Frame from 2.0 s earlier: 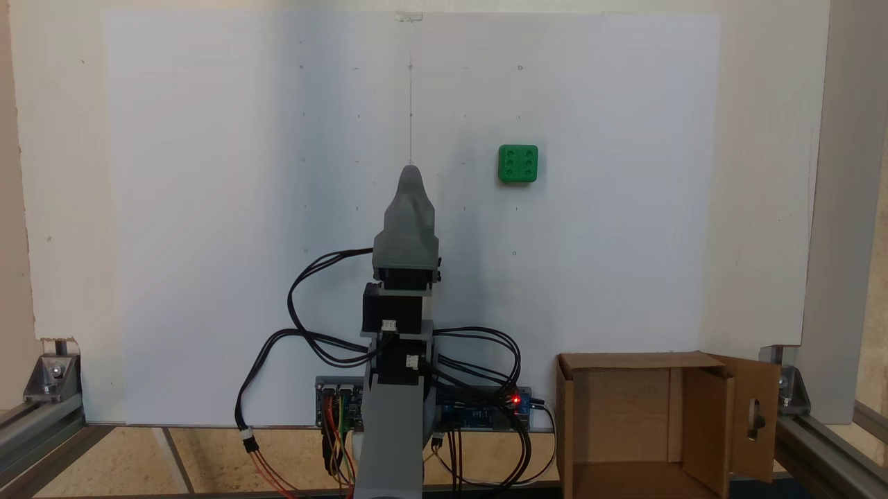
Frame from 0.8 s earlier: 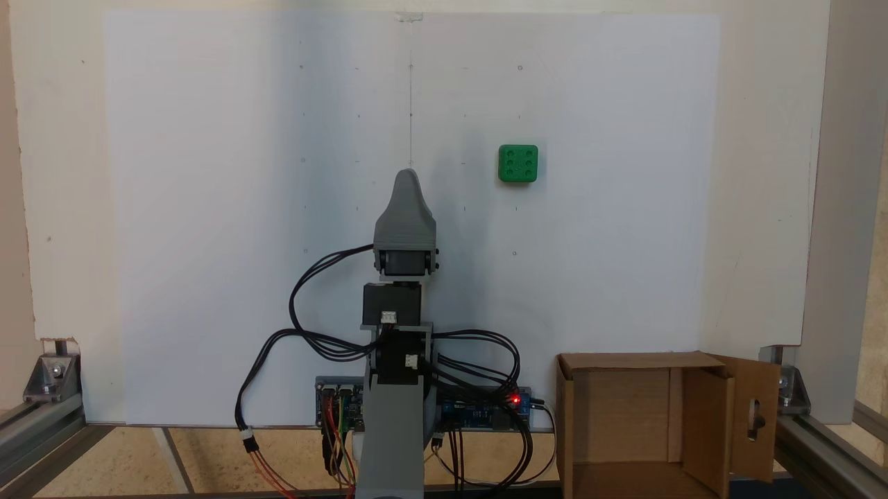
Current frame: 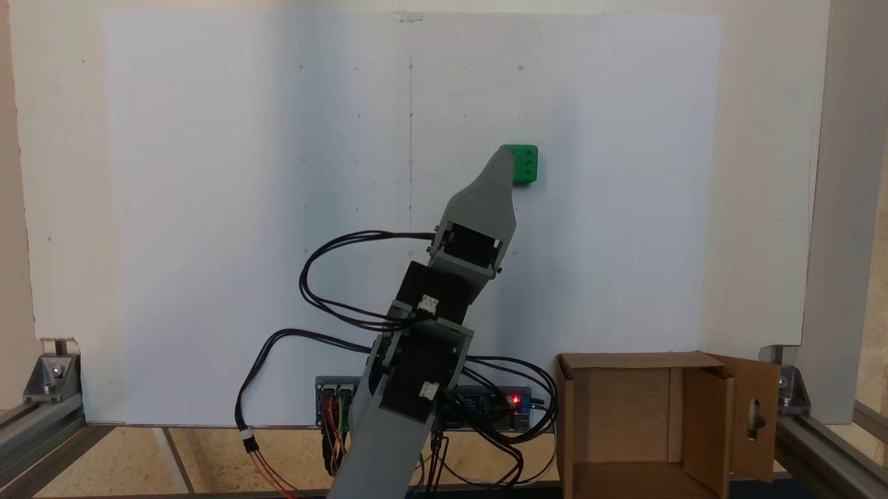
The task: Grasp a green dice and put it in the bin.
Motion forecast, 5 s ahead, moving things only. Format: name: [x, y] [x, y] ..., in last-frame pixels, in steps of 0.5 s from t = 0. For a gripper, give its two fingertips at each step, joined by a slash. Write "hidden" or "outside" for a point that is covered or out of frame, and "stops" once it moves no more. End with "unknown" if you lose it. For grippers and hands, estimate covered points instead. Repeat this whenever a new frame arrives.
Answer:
gripper: [507, 141]/[484, 173] [511, 193]/[477, 241] [560, 148]/[525, 199] [553, 133]/[536, 193] [519, 127]/[512, 188] [504, 123]/[501, 184] [511, 115]/[507, 176] [515, 112]/[510, 170] [523, 106]/[517, 163] stops

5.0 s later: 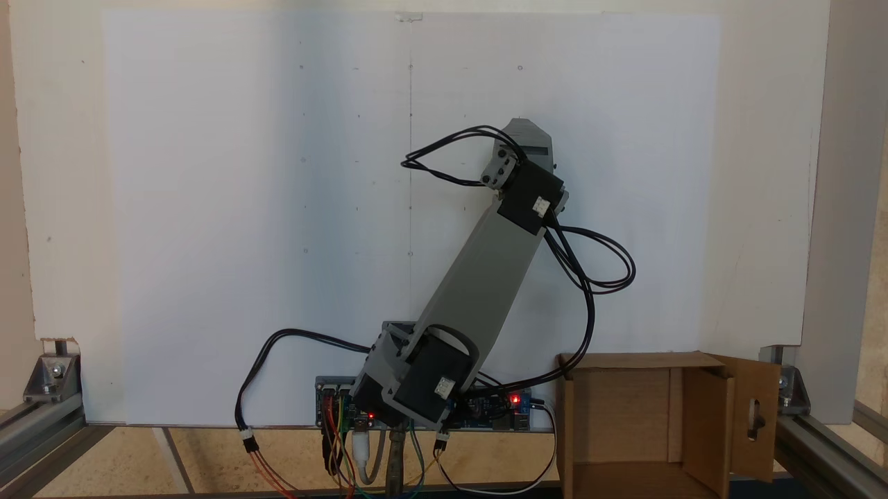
green dice: hidden hidden hidden hidden [516, 171] hidden hidden [667, 423] [662, 427] hidden [630, 414]
gripper: [524, 109]/[518, 163] [526, 105]/[520, 159] [530, 103]/[523, 157] [527, 113]/[522, 157] [518, 137]/[515, 163] [513, 154]/[505, 181] [659, 250]/[628, 262] [734, 429]/[699, 420] [705, 427]/[674, 424] [810, 421]/[740, 405] [659, 94]/[610, 122]

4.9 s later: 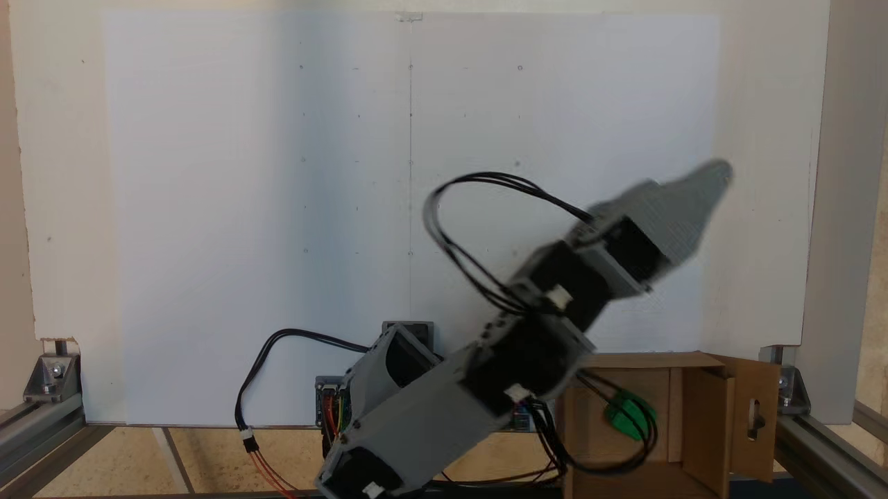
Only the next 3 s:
gripper: [744, 150]/[679, 168] [387, 95]/[389, 133] [425, 121]/[420, 146] [422, 150]/[420, 154] [397, 213]/[397, 183] stops

